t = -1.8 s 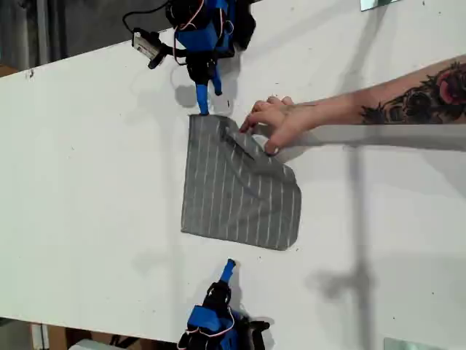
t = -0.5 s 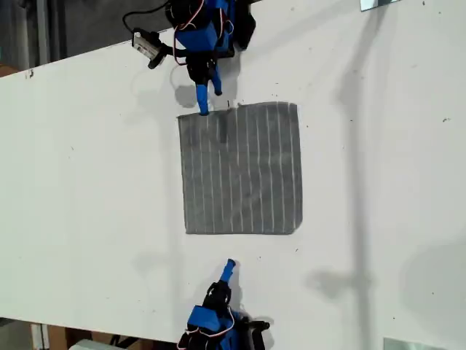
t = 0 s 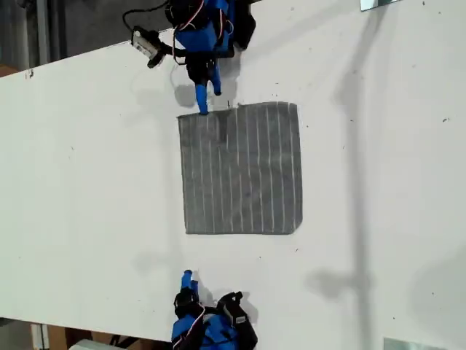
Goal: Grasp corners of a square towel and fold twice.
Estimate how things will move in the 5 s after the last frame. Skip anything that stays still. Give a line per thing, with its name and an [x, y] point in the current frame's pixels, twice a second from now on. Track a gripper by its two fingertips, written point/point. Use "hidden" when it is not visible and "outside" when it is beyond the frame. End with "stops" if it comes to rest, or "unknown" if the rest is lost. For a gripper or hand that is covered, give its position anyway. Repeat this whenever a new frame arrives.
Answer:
robot's left gripper: [193, 279]/[190, 273] [199, 273]/[196, 266] [228, 266]/[228, 265] [233, 265]/[233, 265] [241, 268]/[241, 268] [244, 269]/[244, 269] [245, 270]/[245, 270] [247, 271]/[247, 271] [247, 274]/[247, 274] [231, 269]/[231, 268] [246, 254]/[248, 245]
robot's right gripper: [216, 96]/[224, 71] [236, 112]/[231, 81] [240, 132]/[224, 100] [245, 109]/[236, 85] [281, 102]/[276, 82] [284, 107]/[279, 87] [265, 82]/[259, 60] [276, 99]/[271, 80] [275, 105]/[275, 105] stops

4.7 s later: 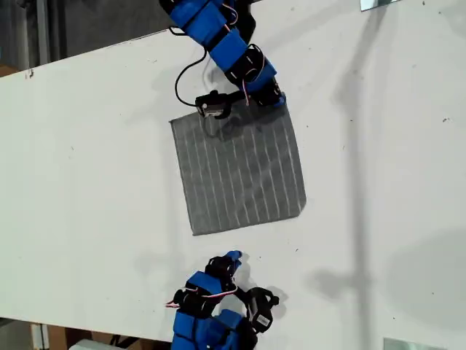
gray striped towel: [238, 166] [238, 166] [238, 166] [238, 166] [240, 169] [239, 175] [228, 178] [212, 177] [208, 179] [204, 180] [202, 180]
robot's left gripper: [237, 255]/[237, 252] [264, 244]/[268, 232] [280, 222]/[287, 208] [298, 215]/[303, 202] [302, 215]/[303, 214] [290, 231]/[291, 230] [233, 224]/[233, 223] [194, 228]/[194, 227] [170, 236]/[170, 235] [183, 240]/[183, 240] [200, 241]/[200, 240]
robot's right gripper: [275, 105]/[275, 105] [275, 106]/[275, 105] [275, 106]/[275, 106] [275, 107]/[275, 107] [280, 116]/[280, 116] [283, 128]/[283, 128] [239, 140]/[239, 140] [196, 134]/[196, 134] [170, 131]/[170, 131] [188, 129]/[188, 129] [201, 123]/[201, 122]

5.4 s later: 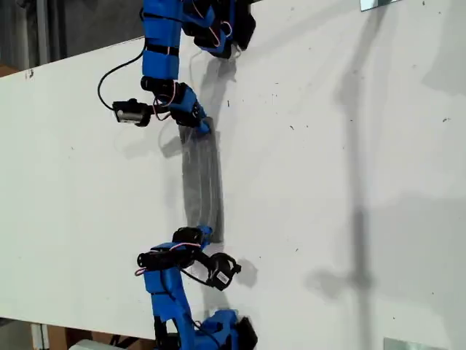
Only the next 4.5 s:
gray striped towel: [202, 180] [206, 180] [206, 163] [205, 151] [202, 165] [198, 177] [204, 180] stops
robot's left gripper: [206, 239]/[207, 234] [195, 247]/[200, 230] [189, 267]/[191, 252] [193, 270]/[194, 254] [196, 273]/[196, 257] [201, 273]/[200, 258] [201, 274]/[199, 260] [221, 274]/[218, 261] [209, 269]/[207, 261] [209, 269]/[209, 262]
robot's right gripper: [203, 120]/[202, 113] [194, 118]/[193, 97] [200, 114]/[200, 107] [203, 88]/[203, 88] [177, 141]/[177, 141] [189, 192]/[188, 190] [193, 146]/[192, 125] [232, 129]/[234, 112] [220, 117]/[226, 100] [204, 95]/[212, 84]

